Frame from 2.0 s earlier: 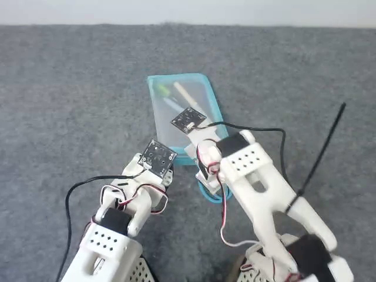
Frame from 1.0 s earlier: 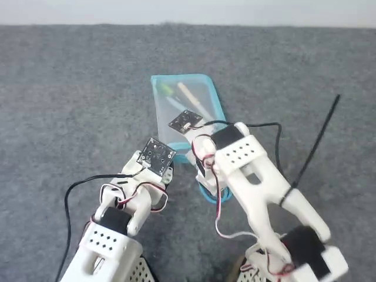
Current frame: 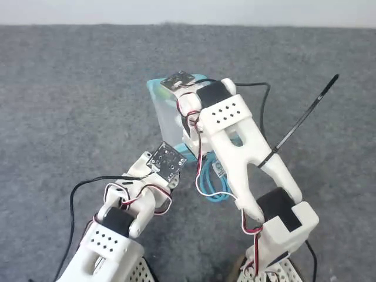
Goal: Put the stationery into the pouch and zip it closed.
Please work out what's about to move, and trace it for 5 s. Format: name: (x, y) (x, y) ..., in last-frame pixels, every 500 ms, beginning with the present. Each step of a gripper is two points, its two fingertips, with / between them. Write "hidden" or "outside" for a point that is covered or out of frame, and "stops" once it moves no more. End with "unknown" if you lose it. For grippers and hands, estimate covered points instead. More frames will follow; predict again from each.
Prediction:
translucent pouch with blue trim: (189, 117) (186, 118) (182, 120) stops
green and white glue stick: (175, 117) (171, 113) (165, 108) stops
left gripper: (177, 152)/(179, 154) (165, 150)/(168, 151) (146, 146)/(149, 147) (146, 146)/(149, 147) (145, 146)/(149, 147) (145, 146)/(149, 147) (145, 146)/(149, 147) (145, 146)/(149, 147) (145, 145)/(149, 146) stops
right gripper: (180, 125)/(189, 120) (192, 134)/(200, 130) (213, 151)/(219, 149) (212, 152)/(218, 150) (214, 160)/(220, 156) (203, 174)/(210, 170) (215, 184)/(221, 180) (235, 188)/(240, 186) (226, 178)/(233, 174) (218, 167)/(226, 163) (211, 162)/(221, 156)

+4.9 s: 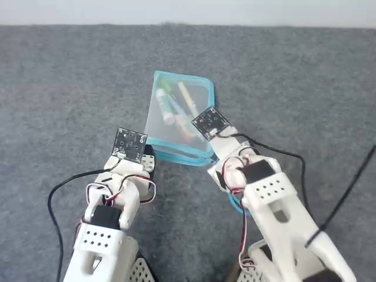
right gripper: (211, 162)/(222, 155) (210, 164)/(220, 159) (212, 166)/(217, 162) (220, 168)/(225, 165) (218, 169)/(224, 165) (207, 162)/(215, 158) (203, 157)/(211, 152) (203, 157)/(211, 152) (203, 160)/(211, 155) (203, 163)/(211, 158) (200, 164)/(209, 158)

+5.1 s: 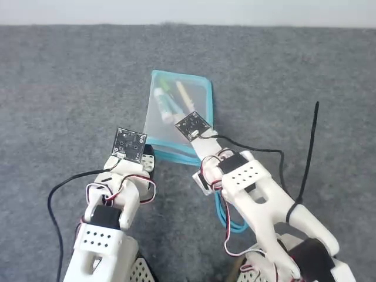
translucent pouch with blue trim: (179, 118) (179, 118) (179, 118) (180, 118) (189, 124) (200, 131) (198, 130) (196, 128) (191, 126) (189, 123) (204, 103)
green and white glue stick: (163, 106) (163, 106) (163, 106) (163, 106) (176, 110) (192, 115) (189, 115) (186, 115) (179, 113) (178, 111) (196, 92)
cream and white pen: (190, 107) (190, 107) (190, 107) (191, 107) (204, 115) (220, 125) (217, 124) (214, 123) (209, 119) (206, 118) (220, 100)
left gripper: (145, 143)/(149, 144) (145, 143)/(149, 144) (145, 143)/(149, 144) (145, 142)/(149, 143) (149, 145)/(153, 146) (154, 147)/(157, 149) (153, 147)/(156, 148) (151, 146)/(155, 148) (150, 146)/(154, 147) (149, 143)/(153, 144) (144, 145)/(163, 146)
right gripper: (199, 164)/(208, 158) (199, 164)/(208, 158) (204, 168)/(210, 164) (203, 160)/(209, 157) (189, 166)/(194, 162) (171, 175)/(175, 170) (178, 174)/(196, 162) (185, 173)/(217, 154) (191, 159)/(215, 140) (197, 150)/(206, 145) (216, 127)/(221, 124)

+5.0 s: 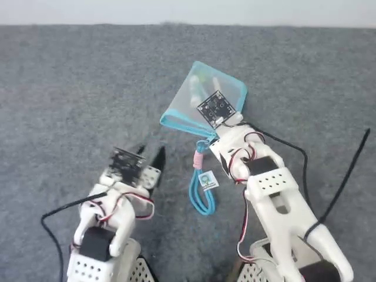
translucent pouch with blue trim: (204, 103) (206, 112) (206, 114) (203, 116) (200, 118) (196, 122) (193, 127) (192, 127) (193, 127) (194, 126) (204, 123)
green and white glue stick: (196, 92) (199, 102) (198, 103) (196, 105) (192, 107) (190, 110) (187, 115) (187, 115) (188, 113) (189, 112) (196, 110)
cream and white pen: (220, 100) (222, 112) (222, 114) (220, 116) (218, 118) (215, 122) (213, 127) (212, 127) (213, 127) (214, 126) (223, 121)
left gripper: (144, 145)/(163, 146) (159, 145)/(175, 151) (158, 144)/(174, 150) (162, 146)/(181, 155) (170, 150)/(193, 166) (175, 153)/(200, 171) (175, 153)/(196, 168) (173, 153)/(192, 166) (168, 150)/(181, 160) (163, 147)/(170, 154) (153, 143)/(160, 149)
right gripper: (216, 127)/(221, 124) (214, 136)/(219, 133) (213, 138)/(218, 135) (211, 139)/(215, 136) (206, 141)/(210, 138) (202, 145)/(206, 141) (198, 152)/(202, 148) (197, 153)/(201, 149) (199, 153)/(204, 149) (202, 153)/(206, 149) (218, 149)/(222, 145)

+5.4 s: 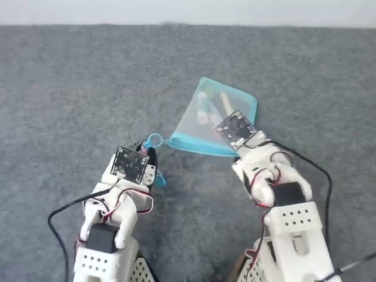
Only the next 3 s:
translucent pouch with blue trim: (215, 120) (207, 125) (200, 131) (195, 134) stops
green and white glue stick: (203, 108) (197, 110) (191, 111) (188, 112) stops
cream and white pen: (231, 116) (224, 120) (217, 124) (213, 126) stops
left gripper: (144, 140)/(151, 145) (141, 140)/(157, 147) (139, 139)/(162, 148) (134, 143)/(166, 155) (126, 153)/(166, 168) (114, 168)/(165, 185) (112, 172)/(164, 188)
right gripper: (234, 144)/(239, 141) (244, 148)/(256, 143) (253, 153)/(273, 145) (263, 161)/(282, 154) (272, 173)/(280, 172) stops

